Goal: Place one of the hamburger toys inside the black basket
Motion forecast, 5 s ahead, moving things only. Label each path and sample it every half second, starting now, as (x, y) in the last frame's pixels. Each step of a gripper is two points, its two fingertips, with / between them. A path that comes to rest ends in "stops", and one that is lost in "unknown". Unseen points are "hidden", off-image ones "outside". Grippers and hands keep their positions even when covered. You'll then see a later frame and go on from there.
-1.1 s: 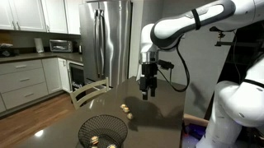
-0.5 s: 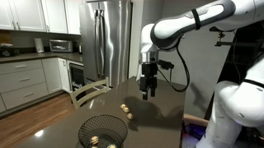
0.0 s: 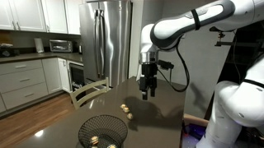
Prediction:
gripper: (153, 97)/(145, 100) (150, 97)/(142, 101) (142, 101)/(134, 106) (136, 102)/(128, 107) (134, 104)/(126, 110) (133, 107)/(124, 113) (133, 107)/(123, 113) (133, 108)/(124, 114) (133, 108)/(123, 114) (131, 107)/(122, 113) (130, 108)/(123, 112)

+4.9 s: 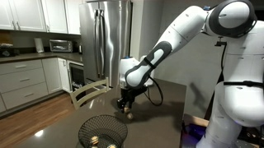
small hamburger toy: (126, 110) (126, 110) (126, 110) (125, 109) (125, 107) (124, 102) (122, 104) (120, 107) (116, 115) (112, 122) (108, 122)
gripper: (130, 108)/(123, 112) (128, 109)/(125, 111) (128, 110)/(126, 111) (127, 109)/(125, 110) (128, 106)/(126, 107) (127, 102)/(125, 104) (125, 100)/(123, 102) (123, 106)/(122, 108) (121, 113)/(120, 116) (116, 119)/(115, 121) (111, 119)/(111, 122)

